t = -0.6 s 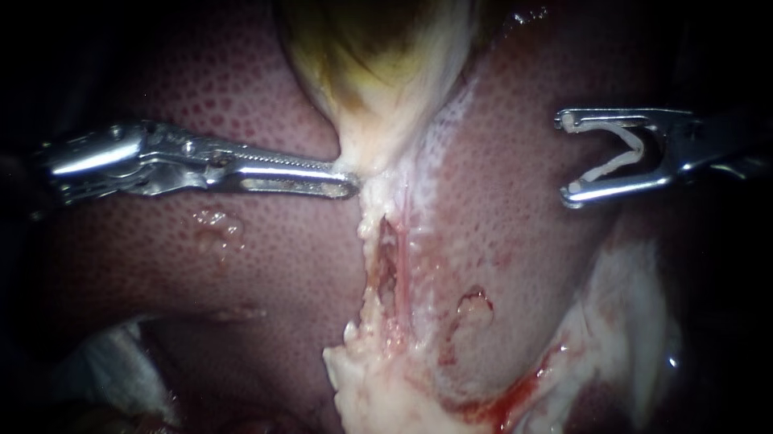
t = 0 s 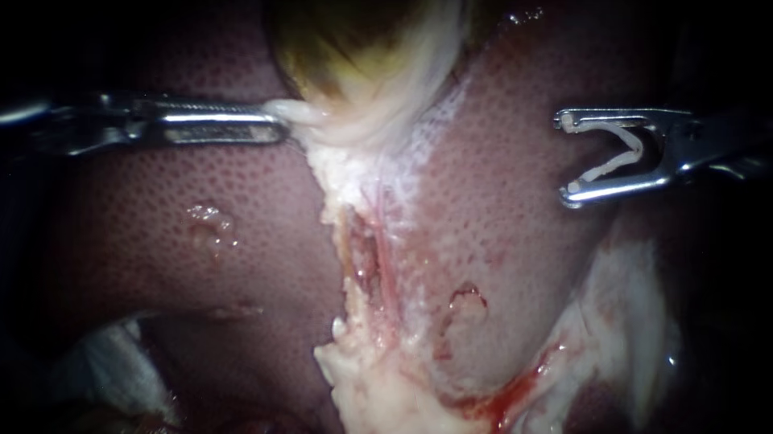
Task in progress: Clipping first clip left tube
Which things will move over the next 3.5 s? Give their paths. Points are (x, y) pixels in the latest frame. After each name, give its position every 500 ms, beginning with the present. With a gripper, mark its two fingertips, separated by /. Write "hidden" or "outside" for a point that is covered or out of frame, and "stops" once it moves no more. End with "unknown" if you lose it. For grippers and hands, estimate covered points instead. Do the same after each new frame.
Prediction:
white surgical clip: (604, 154) (548, 190) (492, 226) (421, 272) (386, 285) (362, 309) (343, 321) (331, 322)
left gripper: (286, 119)/(289, 133) (276, 118)/(279, 132) (266, 116)/(270, 130) (265, 117)/(269, 131) (270, 121)/(273, 135) (274, 124)/(278, 139) (280, 129)/(284, 143) (280, 129)/(284, 143)
right gripper: (557, 118)/(563, 199) (503, 155)/(508, 234) (449, 192)/(453, 269) (381, 241)/(383, 312) (351, 259)/(354, 323) (331, 283)/(326, 346) (306, 295)/(309, 356) (296, 313)/(296, 329)

